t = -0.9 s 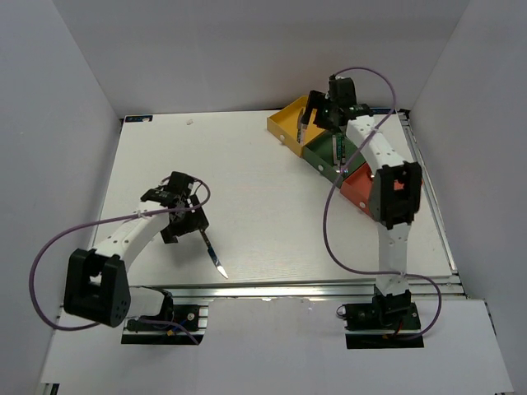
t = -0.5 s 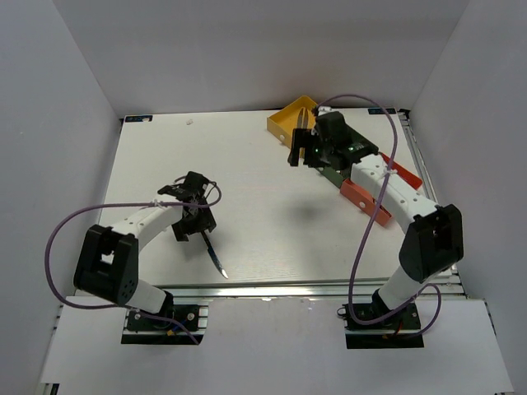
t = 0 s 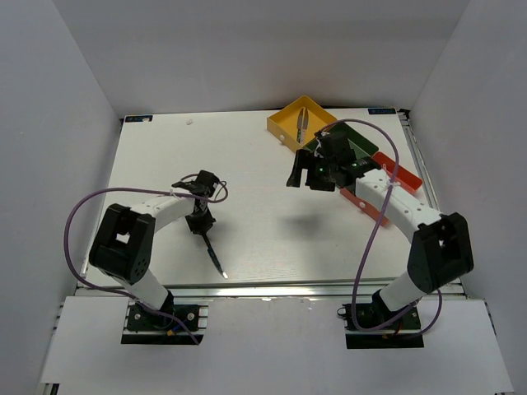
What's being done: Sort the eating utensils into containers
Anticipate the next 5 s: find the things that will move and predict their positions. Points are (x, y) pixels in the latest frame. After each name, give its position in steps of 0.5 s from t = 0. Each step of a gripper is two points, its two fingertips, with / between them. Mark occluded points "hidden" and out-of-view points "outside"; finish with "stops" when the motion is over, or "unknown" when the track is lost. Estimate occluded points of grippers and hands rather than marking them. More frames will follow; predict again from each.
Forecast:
table knife with dark handle: (213, 252) (236, 230) (256, 208) (257, 208) (284, 155) (308, 111) (306, 107) (308, 112) (304, 121) stops
robot's left gripper: (200, 233)/(204, 231) (229, 211)/(229, 211) (249, 190)/(249, 190) (250, 190)/(250, 190) (209, 174)/(231, 157) (199, 218)/(223, 204) (204, 223)/(228, 210) (207, 232)/(230, 220) (206, 229)/(230, 218) (147, 158)/(175, 143) (107, 174)/(137, 154)
robot's right gripper: (288, 184)/(310, 186) (257, 209)/(268, 209) (247, 205)/(257, 204) (251, 200)/(251, 200) (284, 146)/(284, 146) (317, 99)/(318, 99) (307, 97)/(308, 97) (308, 106)/(310, 107) (301, 101)/(320, 106) (343, 96)/(371, 102) (374, 172)/(407, 175)

